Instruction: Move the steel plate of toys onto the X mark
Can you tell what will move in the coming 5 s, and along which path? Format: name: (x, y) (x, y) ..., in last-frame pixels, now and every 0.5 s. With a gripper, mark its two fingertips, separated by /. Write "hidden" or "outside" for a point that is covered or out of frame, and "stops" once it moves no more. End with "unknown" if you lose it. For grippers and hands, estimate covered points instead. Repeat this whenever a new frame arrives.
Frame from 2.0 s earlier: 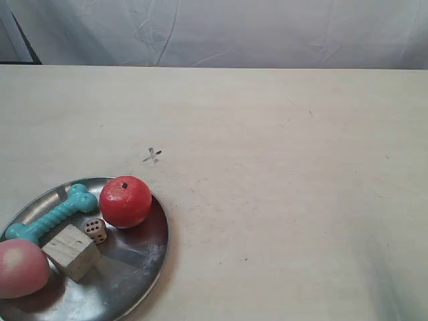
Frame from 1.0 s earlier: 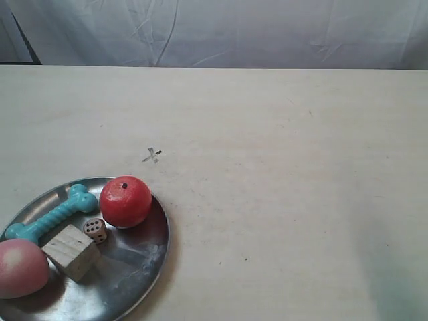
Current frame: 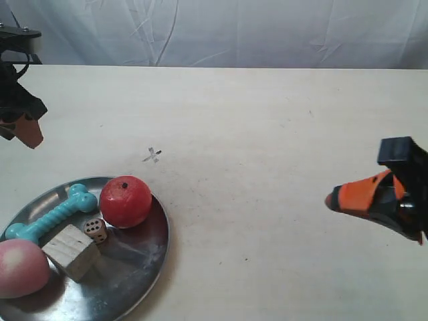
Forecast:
robot's left gripper: (13, 134)/(36, 142) (14, 162)/(34, 172) (9, 169)/(29, 178) (32, 182)/(45, 192) (35, 189)/(48, 198) (42, 196)/(55, 204) (42, 199)/(55, 206) (42, 202)/(54, 209) (41, 203)/(54, 210) (39, 202)/(42, 203) (44, 200)/(48, 201)
robot's right gripper: (335, 199)/(335, 199) (253, 197)/(253, 197) (154, 272)/(201, 267) (113, 291)/(165, 296) (114, 283)/(163, 295) (123, 278)/(167, 293) (119, 280)/(162, 297) (110, 285)/(153, 302) (112, 280)/(154, 299) (136, 293)/(141, 296) (139, 296)/(143, 299)

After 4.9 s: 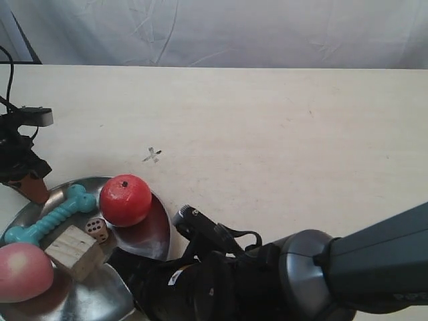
steel plate of toys: (80, 255) (80, 257) (82, 251) (83, 244) (85, 235) (93, 217) (98, 206) (105, 198) (117, 185) (116, 166) (133, 157)
robot's left gripper: (42, 201)/(45, 202) (45, 203)/(48, 204) (42, 198)/(46, 199) (42, 188)/(46, 189) (44, 181)/(48, 182) (53, 160)/(57, 161) (56, 152)/(60, 153) (63, 148)/(66, 149) (80, 131)/(83, 133) (79, 113)/(83, 114) (93, 120)/(96, 121)
robot's right gripper: (138, 294)/(143, 296) (136, 301)/(140, 304) (139, 292)/(143, 295) (140, 279)/(143, 281) (142, 269)/(145, 271) (155, 247)/(158, 249) (156, 241)/(158, 243) (164, 232)/(166, 234) (177, 214)/(179, 215) (167, 194)/(169, 195) (186, 177)/(188, 179)

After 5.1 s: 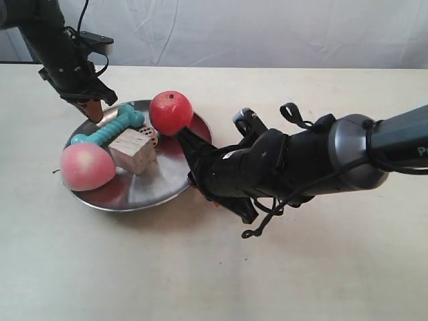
steel plate of toys: (138, 156) (145, 162) (145, 162) (148, 173) (148, 173) (148, 174) (148, 176) stops
robot's left gripper: (99, 117)/(102, 119) (107, 120)/(110, 121) (107, 120)/(110, 121) (110, 134)/(113, 135) (110, 134)/(113, 135) (111, 134)/(127, 137) (109, 129)/(128, 134) (106, 130)/(130, 136) (76, 86)/(78, 86) outside outside
robot's right gripper: (191, 178)/(192, 179) (199, 188)/(201, 189) (199, 188)/(200, 190) (201, 197)/(203, 199) (201, 197)/(202, 199) (187, 187)/(206, 206) (182, 195)/(204, 213) (196, 204)/(220, 219) (214, 176)/(216, 177) (281, 108)/(281, 108) (321, 128)/(321, 128)

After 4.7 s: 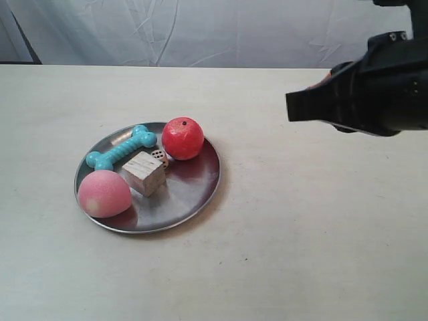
robot's right gripper: (304, 100)/(304, 100) (325, 154)/(326, 154) (357, 143)/(357, 143) outside outside outside stops

